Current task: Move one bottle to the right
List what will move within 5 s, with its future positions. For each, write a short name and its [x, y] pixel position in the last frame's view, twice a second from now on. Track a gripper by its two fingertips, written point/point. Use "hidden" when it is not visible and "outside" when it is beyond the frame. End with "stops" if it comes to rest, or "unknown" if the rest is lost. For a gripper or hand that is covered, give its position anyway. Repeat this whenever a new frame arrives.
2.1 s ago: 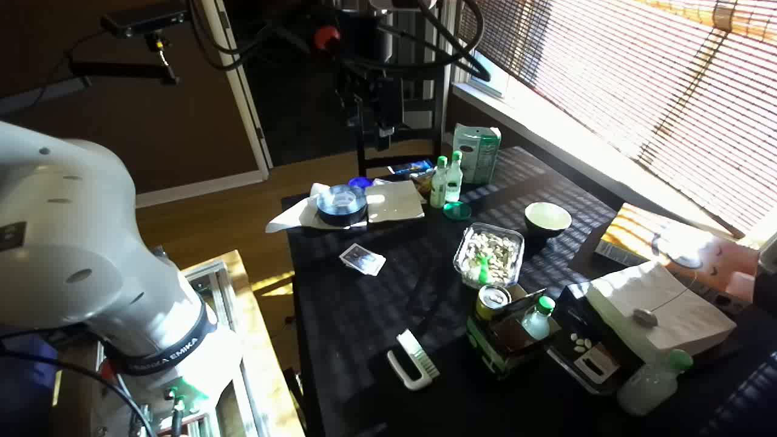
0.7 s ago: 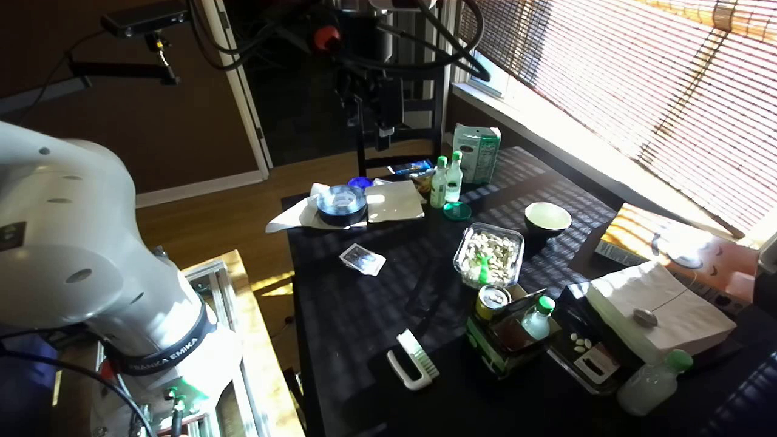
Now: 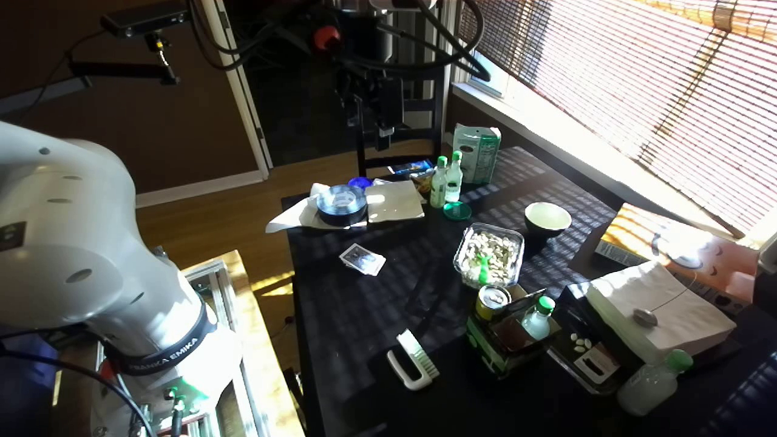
gripper: [384, 149]/[356, 127] [384, 149]/[356, 127] [385, 143]/[359, 120] [381, 115]/[362, 98] [390, 111]/[377, 100] [406, 133]/[391, 122] [408, 130]/[393, 119] [414, 131]/[398, 118] [427, 149]/[411, 136] [433, 158]/[417, 145] [438, 175]/[423, 161]

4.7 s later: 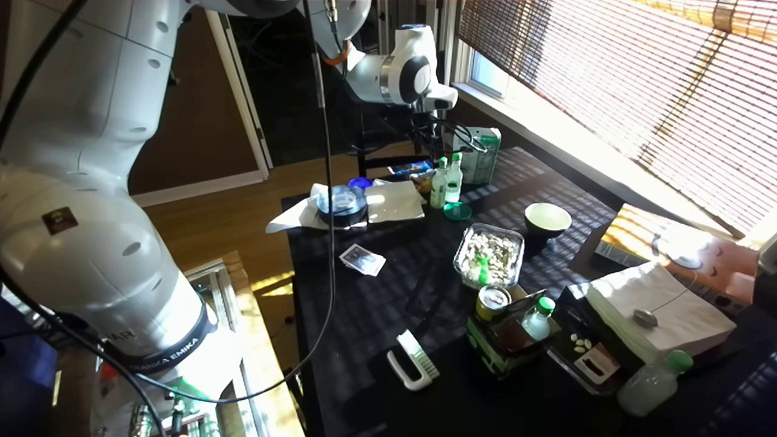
small green-capped bottle with white label: [438, 183] [438, 183] [438, 183] [438, 183] [441, 185] [447, 180] [452, 183] [462, 192] [478, 203] [512, 205] [542, 208]
gripper: [435, 166]/[420, 154] [439, 174]/[424, 160] [449, 173]/[435, 160] [447, 175]/[438, 167] [449, 175]/[444, 171] [455, 167]/[449, 163] [466, 170]/[460, 164] [462, 174]/[457, 168] [490, 188]/[487, 182] [536, 203]/[535, 195] [552, 192]/[552, 184]

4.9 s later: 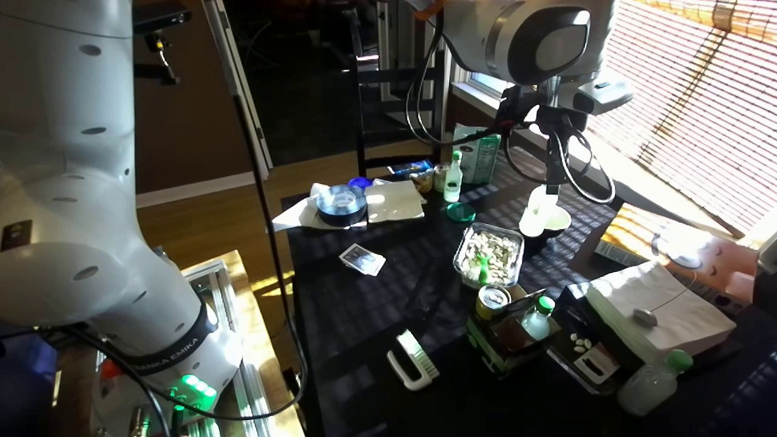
small green-capped bottle with white label: [540, 208] [554, 213] [568, 218] [564, 224] [559, 229] [549, 239] [527, 259] [518, 270] [514, 274] [518, 272] [523, 274]
gripper: [553, 194]/[553, 186] [571, 194]/[571, 185] [583, 203]/[585, 192] [573, 202]/[575, 191] [572, 204]/[574, 194] [563, 221]/[564, 211] [540, 238]/[542, 228] [531, 249]/[534, 240] [525, 254]/[529, 245] [528, 255]/[533, 246] [537, 258]/[542, 248]

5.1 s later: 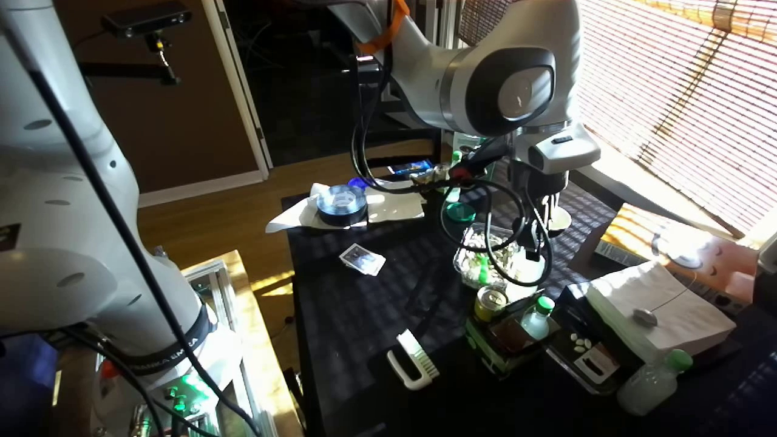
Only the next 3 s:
small green-capped bottle with white label: [523, 276] [514, 277] [501, 288] [491, 299] stops
green cardboard drink carrier: [510, 335] [510, 332] [501, 332] [493, 333] stops
yellow drink can: [490, 308] [490, 307] [483, 311] [476, 314] stops
wide clear bottle with green cap: [533, 325] [533, 321] [523, 319] [514, 318] stops
gripper: [535, 259]/[540, 250] [525, 259]/[530, 250] [509, 275]/[514, 267] [497, 288]/[503, 281] [490, 294]/[501, 281] [515, 276]/[527, 260] [543, 236]/[555, 200]

